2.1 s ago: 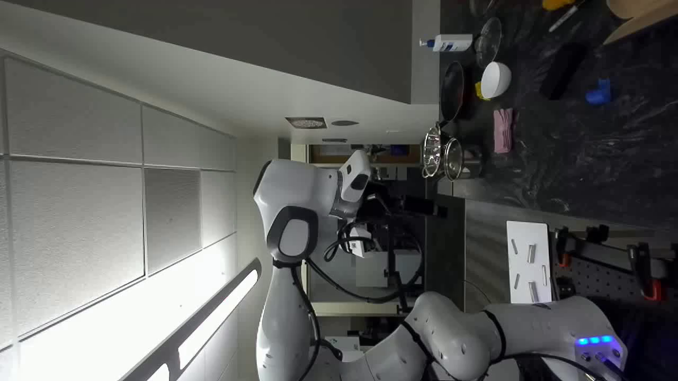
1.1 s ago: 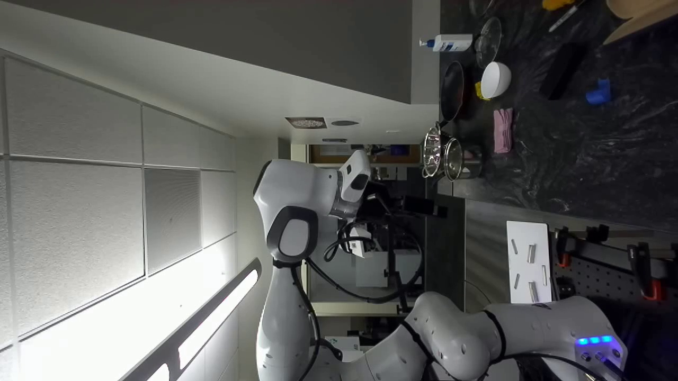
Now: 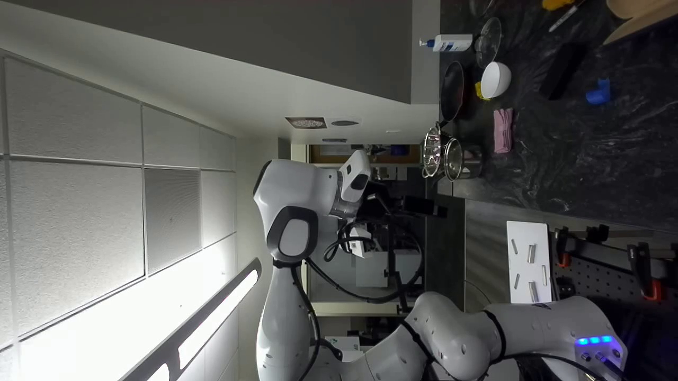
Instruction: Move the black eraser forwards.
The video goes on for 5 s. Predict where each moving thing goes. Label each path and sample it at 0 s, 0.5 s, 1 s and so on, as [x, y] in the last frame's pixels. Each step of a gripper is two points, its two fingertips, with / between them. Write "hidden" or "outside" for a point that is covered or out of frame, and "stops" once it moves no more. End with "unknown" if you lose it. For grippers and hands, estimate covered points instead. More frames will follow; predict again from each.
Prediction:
gripper: [445, 210]/[420, 212] [436, 193]/[416, 200] [429, 164]/[414, 177] [433, 135]/[417, 152] [446, 112]/[429, 131] [463, 89]/[445, 108] [483, 75]/[466, 85] [495, 78]/[480, 77] [498, 83]/[487, 72] [503, 79]/[489, 67] [522, 77]/[506, 65]

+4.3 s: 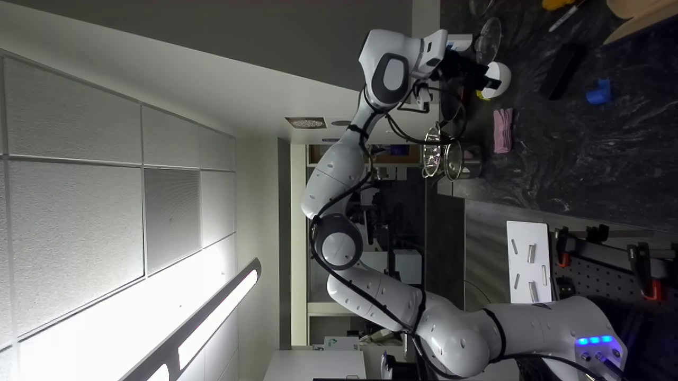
black eraser: [563, 71] [563, 71] [563, 71] [563, 71] [563, 71] [563, 71] [563, 71] [562, 72] [558, 79] [555, 85] [547, 96]
gripper: [499, 83]/[487, 70] [516, 76]/[500, 64] [531, 82]/[514, 69] [539, 85]/[523, 74] [543, 79]/[524, 68] [555, 79]/[535, 68] [568, 73]/[548, 62] [570, 66]/[558, 61] [566, 67]/[554, 65] [565, 71]/[550, 76] [557, 84]/[542, 96]

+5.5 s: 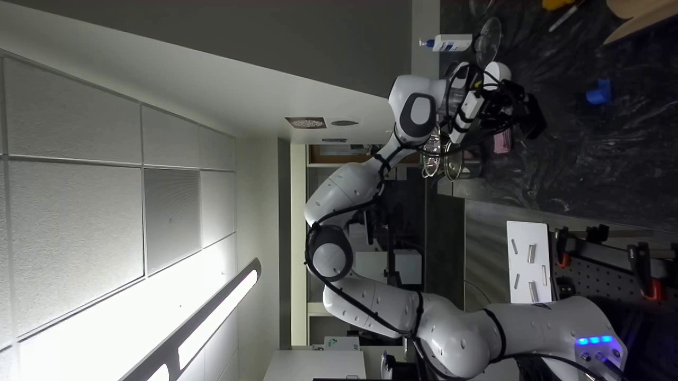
black eraser: [530, 116] [510, 141] [493, 164] [483, 180] [492, 184] [506, 186] [516, 187] [520, 183] [525, 178] [530, 172] [531, 172]
gripper: [537, 103]/[525, 118] [516, 129]/[507, 146] [495, 155]/[489, 172] [486, 171]/[481, 187] [495, 173]/[489, 188] [509, 177]/[505, 193] [518, 177]/[512, 192] [518, 172]/[512, 185] [530, 167]/[523, 178] [538, 162]/[530, 173] [539, 159]/[528, 173]

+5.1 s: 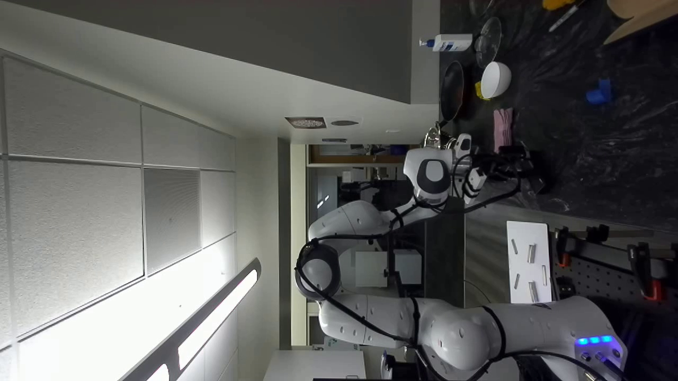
gripper: [538, 157]/[526, 174] [531, 154]/[518, 172] [499, 147]/[487, 163] [456, 137]/[446, 151] [433, 117]/[424, 128] [439, 110]/[427, 116] stops

